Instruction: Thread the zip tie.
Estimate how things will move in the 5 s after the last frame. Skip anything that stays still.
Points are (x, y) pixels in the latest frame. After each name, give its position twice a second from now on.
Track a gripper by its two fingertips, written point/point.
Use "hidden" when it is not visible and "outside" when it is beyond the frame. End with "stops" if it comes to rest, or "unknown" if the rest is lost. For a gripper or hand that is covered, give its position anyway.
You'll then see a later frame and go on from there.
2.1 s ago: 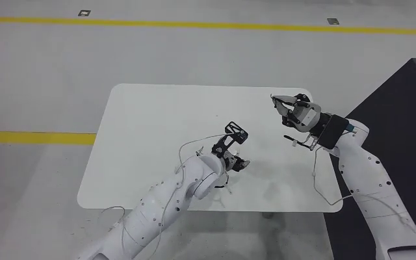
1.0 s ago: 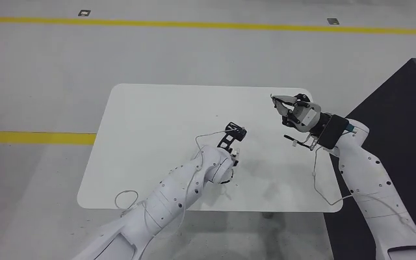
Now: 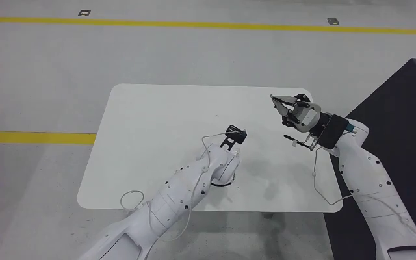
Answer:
robot's left gripper: (227, 160)/(227, 160) (218, 162)/(218, 162) (229, 158)/(229, 159) (217, 164)/(217, 164) (216, 161)/(216, 161) (220, 160)/(222, 160) (220, 161)/(227, 166) (224, 163)/(225, 163) (222, 158)/(223, 158) (214, 161)/(214, 161) (204, 152)/(229, 165)

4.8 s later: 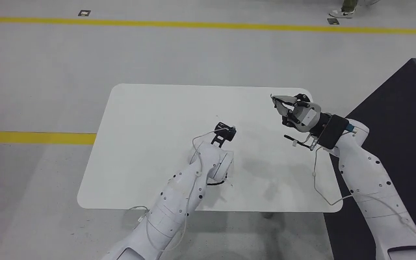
robot's left gripper: (207, 154)/(227, 165) (213, 157)/(228, 166) (213, 159)/(224, 166) (209, 163)/(221, 170) (211, 160)/(223, 167) (208, 161)/(219, 167) (212, 159)/(224, 166) (211, 158)/(222, 164) (217, 160)/(217, 160) (211, 157)/(221, 163) (213, 157)/(224, 165)

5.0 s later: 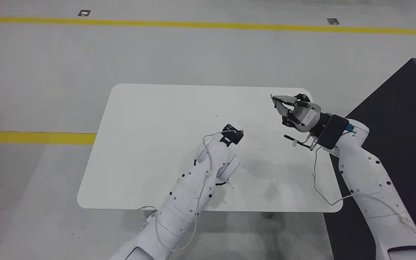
robot's left gripper: (213, 157)/(224, 165) (203, 141)/(231, 167) (202, 133)/(217, 167) (211, 136)/(218, 170) (215, 151)/(218, 165) (214, 159)/(219, 175) (216, 144)/(227, 175) (217, 142)/(232, 167) (220, 153)/(226, 162) (218, 152)/(225, 162) (218, 150)/(225, 159)

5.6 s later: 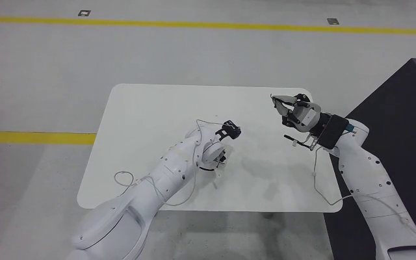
black zip tie: (272, 99) (272, 99) (272, 99) (272, 99) (272, 99) (272, 99) (274, 101) (274, 105) (261, 121) (252, 138) (248, 153)
black zip tie: hidden hidden hidden (220, 146) (216, 134) (217, 128) (216, 118) (218, 111) (235, 119) (240, 122) (245, 129)
robot's left gripper: (217, 151)/(222, 157) (222, 153)/(222, 154) (224, 147)/(224, 148) (221, 148)/(221, 148) (216, 123)/(216, 123) (220, 124)/(221, 125) (223, 120)/(223, 120) (220, 107)/(221, 107) (243, 120)/(243, 120) (239, 116)/(239, 116) (244, 123)/(244, 123)
robot's right gripper: (271, 100)/(271, 99) (271, 100)/(271, 99) (271, 100)/(271, 99) (271, 100)/(271, 99) (271, 100)/(271, 99) (271, 100)/(271, 99) (271, 100)/(271, 99) (272, 106)/(272, 106) (254, 123)/(254, 123) (250, 138)/(250, 138) (245, 152)/(245, 151)

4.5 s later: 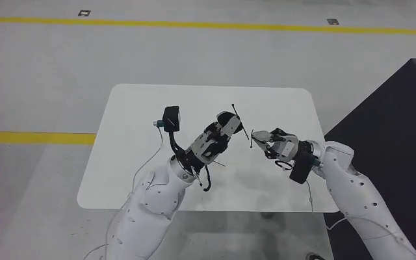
black zip tie: (252, 138) (248, 153) (248, 154) (246, 156) (238, 163) (231, 171) (228, 174) stops
black zip tie: (240, 122) (245, 129) (246, 132) (247, 135) (244, 135) (242, 136) (235, 131) (226, 123) (228, 123) (227, 123) (216, 120)
robot's left gripper: (239, 116)/(239, 116) (244, 123)/(244, 123) (244, 123)/(244, 123) (244, 129)/(245, 129) (245, 134)/(245, 134) (243, 133)/(243, 134) (233, 123)/(233, 123) (225, 118)/(225, 118) (225, 118)/(225, 118) (225, 118)/(225, 118) (195, 102)/(195, 102)
robot's right gripper: (250, 138)/(250, 138) (245, 152)/(245, 151) (244, 154)/(244, 154) (244, 154)/(244, 154) (244, 154)/(244, 154) (244, 154)/(244, 154) (244, 157)/(244, 151) (247, 167)/(250, 129) (241, 174)/(242, 138) (227, 169)/(230, 149) (227, 165)/(229, 150)

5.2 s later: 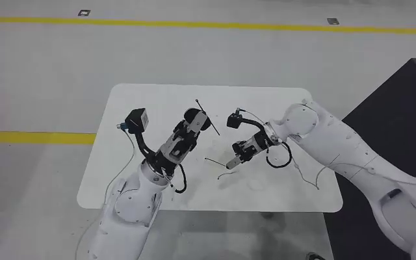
black zip tie: (208, 117) (218, 124) (222, 127) stops
robot's left gripper: (205, 112)/(205, 112) (219, 122)/(220, 122) stops
robot's right gripper: (227, 168)/(235, 152) (225, 169)/(229, 142) (218, 180)/(219, 152) (217, 176)/(222, 151) (211, 174)/(216, 154) (209, 172)/(213, 156) (208, 171)/(212, 159) (208, 169)/(210, 163) (210, 168)/(210, 166) stops

